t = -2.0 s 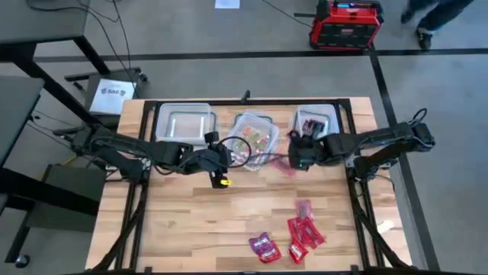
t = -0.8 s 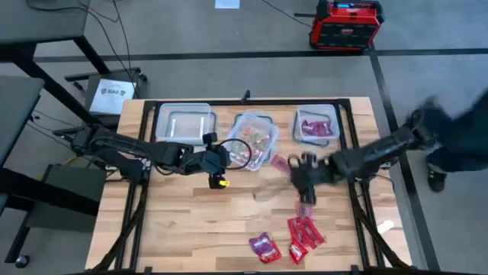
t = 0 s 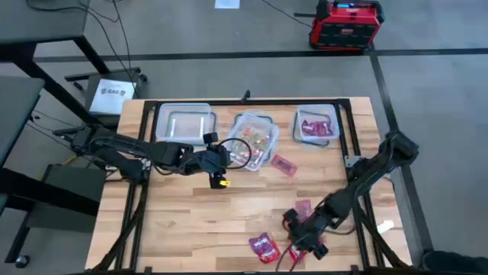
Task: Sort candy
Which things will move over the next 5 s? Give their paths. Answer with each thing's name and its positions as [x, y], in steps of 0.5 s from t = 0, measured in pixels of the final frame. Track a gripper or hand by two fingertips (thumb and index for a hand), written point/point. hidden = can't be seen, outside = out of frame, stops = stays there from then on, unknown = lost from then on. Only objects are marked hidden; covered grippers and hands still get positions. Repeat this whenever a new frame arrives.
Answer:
red candy pouch: [297, 251] [296, 249] [295, 218] [312, 139] [321, 125] [319, 122] [319, 122] [319, 122] [319, 122] [319, 122] hidden
purple candy pouch: [261, 244] [261, 244] [261, 244] [261, 244] [261, 244] [261, 245] [262, 245] [263, 245] [268, 225] [279, 169] [303, 127]
right gripper: [300, 249]/[291, 241] [297, 246]/[294, 244] [298, 215]/[296, 212] [313, 143]/[312, 140] [308, 152]/[305, 146] [284, 196]/[278, 186] [277, 217]/[269, 209] [270, 238]/[260, 232] [270, 221]/[267, 219] [281, 169]/[280, 166] [306, 130]/[302, 125]

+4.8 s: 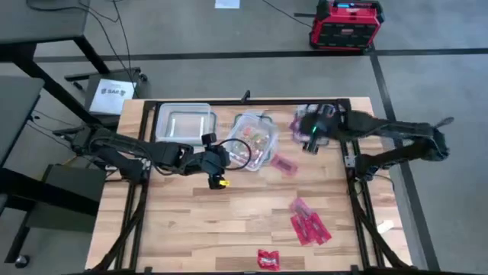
purple candy pouch: [298, 128] [311, 126] [310, 127] [310, 127] [310, 127] [310, 127] [310, 127] [310, 127] [310, 127] [310, 127] hidden
red candy pouch: [268, 260] [268, 260] [268, 260] [268, 260] [268, 260] [265, 232] [261, 197] [261, 165] [276, 143] [287, 125] [287, 130]
left gripper: [229, 166]/[228, 153] [231, 165]/[230, 152] [248, 190]/[249, 181] [256, 214]/[262, 201] [263, 253]/[270, 240] [262, 234]/[267, 224] [258, 200]/[260, 194] [257, 168]/[258, 164] [271, 145]/[271, 142] [282, 128]/[282, 125] [282, 132]/[282, 129]
right gripper: [300, 129]/[300, 126] [315, 131]/[307, 124] [300, 153]/[301, 143] [292, 160]/[295, 149] [290, 165]/[292, 154] [290, 166]/[292, 155] [290, 165]/[292, 154] [291, 163]/[292, 152] [291, 154]/[294, 143] [291, 146]/[294, 135] [286, 139]/[288, 133]

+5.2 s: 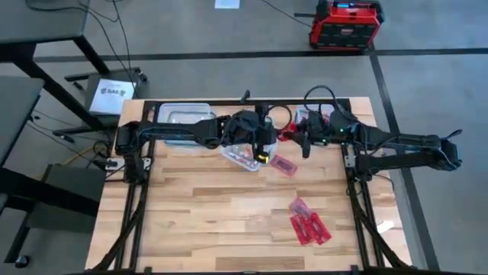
red candy pouch: [287, 131] [296, 118] [315, 107] [310, 120] stops
flat pink candy packet: [284, 165] [284, 165] [284, 165] [284, 165] [284, 165] [281, 164] [276, 162] [272, 160] [273, 163] stops
left gripper: [282, 134]/[282, 131] [263, 141]/[263, 126] [247, 160]/[246, 147] [245, 167]/[244, 153] [243, 172]/[242, 158] [246, 172]/[245, 158] [257, 168]/[254, 154] [264, 165]/[261, 152] [268, 162]/[265, 151] [270, 163]/[266, 153] [272, 164]/[268, 154]
right gripper: [284, 136]/[285, 133] [297, 122]/[297, 119] [316, 113]/[315, 110] [304, 146]/[300, 135] [285, 169]/[287, 158] [281, 168]/[281, 159] [278, 166]/[278, 160] [276, 163]/[276, 161] [278, 168]/[278, 165] stops

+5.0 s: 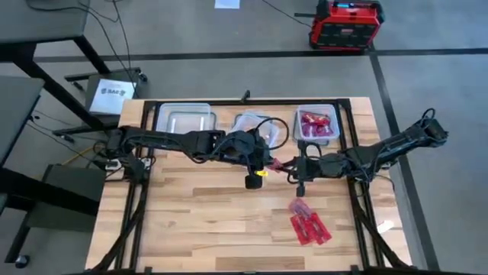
flat pink candy packet: [274, 164] [273, 164] [273, 163] [272, 163] [273, 163] hidden hidden hidden [183, 125] stops
small white item: [385, 226] [385, 226] [385, 226] [385, 226] [385, 226] [385, 226] [385, 226] [392, 223] [397, 222] hidden hidden
left gripper: [272, 164]/[268, 154] [271, 164]/[268, 155] [270, 164]/[267, 155] [271, 163]/[269, 157] [265, 160]/[265, 157] [239, 144]/[238, 141] [200, 121]/[198, 119] [215, 142]/[213, 134] [231, 170]/[230, 156] [231, 183]/[230, 169] [230, 183]/[230, 170]
right gripper: [278, 169]/[278, 166] [277, 168]/[277, 165] [277, 168]/[277, 165] [277, 168]/[277, 164] [278, 166]/[281, 160] [281, 155]/[284, 148] [281, 157]/[284, 149] [281, 165]/[283, 156] [288, 184]/[287, 174] [298, 208]/[294, 198] [293, 208]/[292, 204]
human hand: outside outside outside outside outside outside [481, 236]/[477, 243] [437, 226]/[434, 231] [423, 207]/[420, 211] [451, 175]/[447, 179] [447, 145]/[444, 149]

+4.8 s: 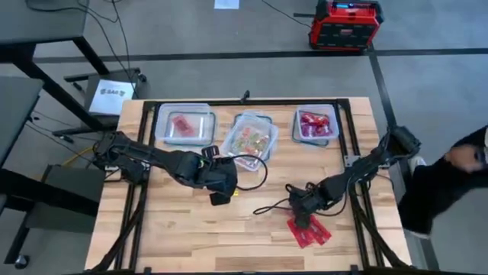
flat pink candy packet: [299, 212] [288, 205] [257, 170] [217, 141] [189, 116] [187, 113] [190, 117] [193, 120] stops
flat red candy packet: [300, 232] [292, 218] [286, 221] [285, 222] [285, 222] [285, 222] [285, 222] [285, 222] hidden hidden [233, 166]
left gripper: [230, 183]/[230, 170] [230, 183]/[230, 170] [216, 170]/[212, 156] [196, 156]/[190, 143] [190, 152]/[184, 139] [188, 151]/[182, 138] [186, 151]/[180, 138] [185, 151]/[178, 138] stops
right gripper: [297, 212]/[294, 206] [288, 203]/[287, 200] [256, 169]/[256, 166] [217, 137]/[218, 134] [190, 114]/[191, 110] [212, 139]/[212, 133] [245, 175]/[244, 166] [278, 212]/[276, 200] [283, 222]/[282, 214] [274, 212]/[273, 209] [230, 163]/[230, 160]
human hand: [449, 153]/[445, 157] [443, 132]/[441, 137] [400, 54]/[396, 63] outside outside outside outside outside outside outside outside

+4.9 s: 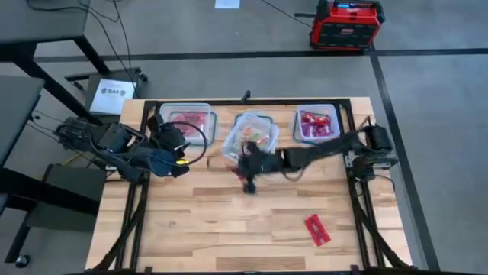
flat red candy packet: [240, 175] [203, 130] [189, 119] [189, 124] stops
flat red candy packet: [317, 230] [317, 230] [317, 230] [317, 230] [317, 230] [317, 230] [313, 232] [269, 188] [215, 132] [193, 118] [193, 124]
left gripper: [183, 149]/[176, 137] [181, 148]/[174, 136] [180, 147]/[173, 135] [179, 147]/[172, 135] [180, 148]/[173, 136] [180, 148]/[173, 136] [179, 149]/[173, 137] [180, 148]/[174, 136] [181, 147]/[175, 135] [183, 144]/[177, 132] [196, 141]/[191, 128]
right gripper: [237, 172]/[237, 169] [202, 129]/[203, 126] [199, 114]/[200, 105] [238, 132]/[237, 118] [281, 193]/[277, 181] [309, 229]/[303, 220] [309, 232]/[306, 228] [267, 186]/[266, 183] [215, 130]/[215, 127] [204, 111]/[203, 102] [239, 127]/[237, 115]

